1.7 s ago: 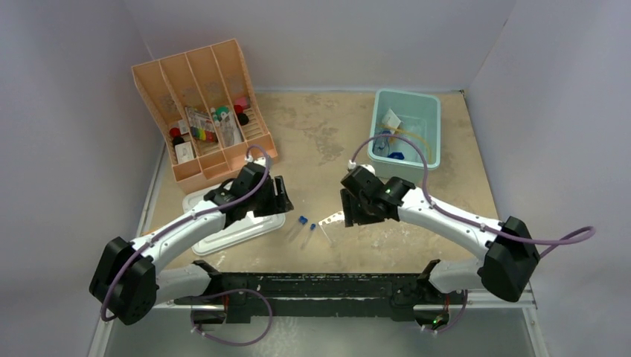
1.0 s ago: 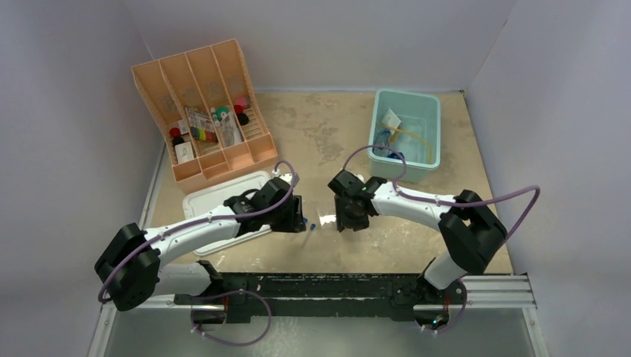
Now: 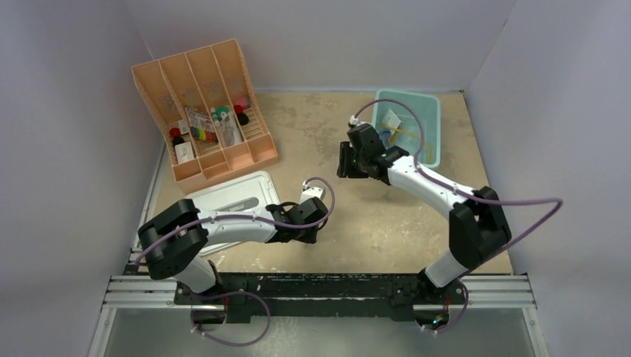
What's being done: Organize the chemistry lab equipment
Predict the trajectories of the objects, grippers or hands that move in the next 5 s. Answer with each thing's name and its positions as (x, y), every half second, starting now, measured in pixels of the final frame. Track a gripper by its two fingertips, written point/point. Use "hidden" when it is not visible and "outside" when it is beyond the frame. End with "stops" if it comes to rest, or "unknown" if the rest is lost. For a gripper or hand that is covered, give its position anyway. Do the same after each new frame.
robot's left gripper: (309, 234)/(315, 236) (315, 229)/(317, 230) (337, 199)/(339, 201) (337, 186)/(339, 188) (330, 180)/(337, 185) (284, 159)/(302, 158) (231, 163)/(250, 154) (218, 169)/(238, 160) (217, 169)/(236, 160) (222, 170)/(241, 161) (224, 170)/(243, 161)
robot's right gripper: (338, 173)/(348, 173) (356, 161)/(367, 162) (342, 178)/(355, 181) (336, 179)/(342, 181) (336, 176)/(337, 177) (341, 145)/(343, 145) (311, 152)/(312, 151) (309, 159)/(311, 158) (312, 165)/(313, 164) (306, 160)/(308, 159) (303, 148)/(305, 148)

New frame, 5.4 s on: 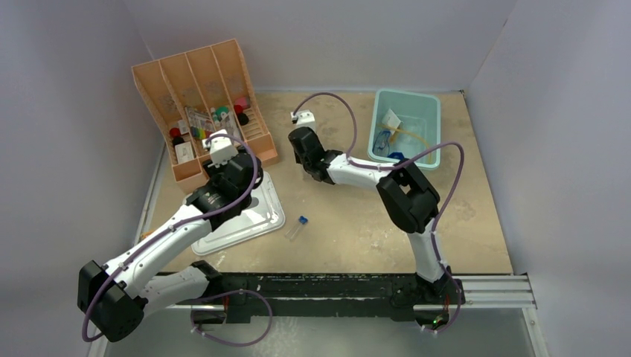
blue-capped test tube: (298, 230) (298, 230) (298, 230) (298, 230) hidden hidden hidden (312, 199) (312, 194) hidden hidden
robot's left gripper: (226, 170)/(245, 162) (227, 170)/(246, 162) (237, 171)/(257, 164) (302, 209)/(313, 212) (296, 227)/(307, 230) (295, 232)/(302, 234) (300, 231)/(303, 231) (310, 205)/(313, 206) (311, 197)/(314, 199) (314, 195)/(316, 196) (291, 176)/(304, 179)
robot's right gripper: (301, 149)/(303, 148) (297, 152)/(306, 149) (304, 143)/(318, 141) (337, 149)/(341, 150) (346, 160)/(350, 161) (347, 165)/(351, 166) (346, 169)/(352, 170) (324, 180)/(336, 180) (318, 182)/(326, 184) (317, 186)/(319, 187) (325, 167)/(327, 167)

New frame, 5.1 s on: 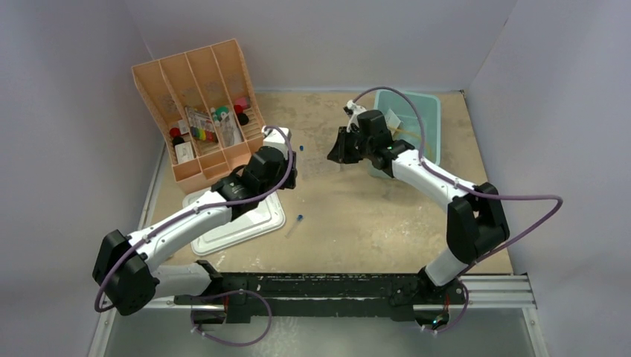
robot's left gripper: (282, 169)/(296, 172) (238, 146)/(255, 143) (230, 150)/(248, 147) (231, 150)/(249, 147) (233, 152)/(251, 149) (233, 152)/(251, 149) (235, 153)/(253, 150) (236, 153)/(254, 150) (236, 153)/(254, 150) (238, 153)/(256, 151) (283, 191)/(299, 194)
robot's right gripper: (328, 157)/(330, 157) (312, 144)/(314, 143) (303, 152)/(305, 151) (302, 154)/(304, 153) (301, 155)/(304, 155) (299, 158)/(302, 156) (300, 157)/(303, 156) (295, 162)/(306, 157) (292, 155)/(305, 150) (295, 155)/(305, 151) (319, 141)/(334, 140)

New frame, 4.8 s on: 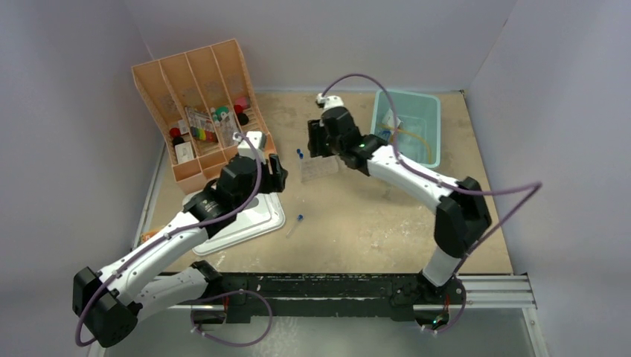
blue-capped test tube: (295, 226) hidden hidden hidden (314, 176) hidden hidden hidden hidden hidden hidden
robot's left gripper: (268, 170)/(287, 172) (293, 223)/(305, 228) (291, 227)/(298, 230) (300, 209)/(303, 210) (314, 179)/(317, 181) (315, 180)/(318, 181) (306, 175)/(316, 181) (262, 160)/(278, 161) (230, 155)/(248, 151) stops
robot's right gripper: (309, 146)/(323, 143) (326, 152)/(340, 152) (329, 155)/(344, 155) (334, 163)/(347, 165) (320, 170)/(333, 171) (318, 168)/(322, 169) (318, 167)/(319, 168) (339, 140)/(341, 140) (314, 148)/(316, 148) (305, 155)/(307, 154) (300, 157)/(302, 156)

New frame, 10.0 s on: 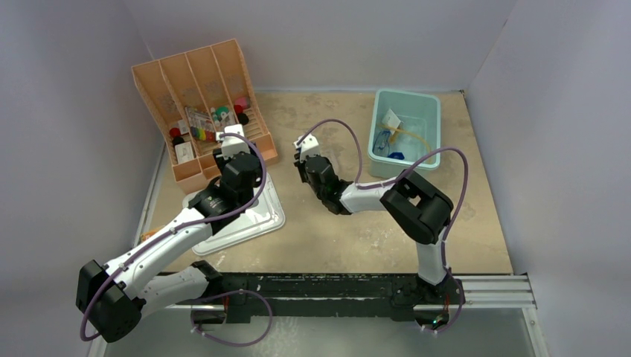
white plastic lid: (234, 213) (234, 213) (234, 213) (234, 213) (234, 213) (235, 212) (267, 228) (298, 226) (310, 222) stops
robot's left gripper: (234, 158)/(251, 154) (234, 158)/(251, 154) (230, 155)/(251, 149) (205, 147)/(227, 136) (195, 159)/(217, 146) (199, 165)/(220, 152) (209, 178)/(230, 168) (250, 191)/(272, 186) (273, 194)/(293, 196) (285, 197)/(297, 200) (283, 192)/(295, 197)
robot's right gripper: (300, 160)/(304, 158) (295, 165)/(309, 158) (291, 153)/(311, 147) (266, 194)/(280, 187) (274, 207)/(284, 202) (278, 215)/(287, 212) (317, 230)/(319, 229) (352, 225)/(354, 224) (359, 221)/(362, 220) (349, 218)/(368, 221) (346, 221)/(362, 227)

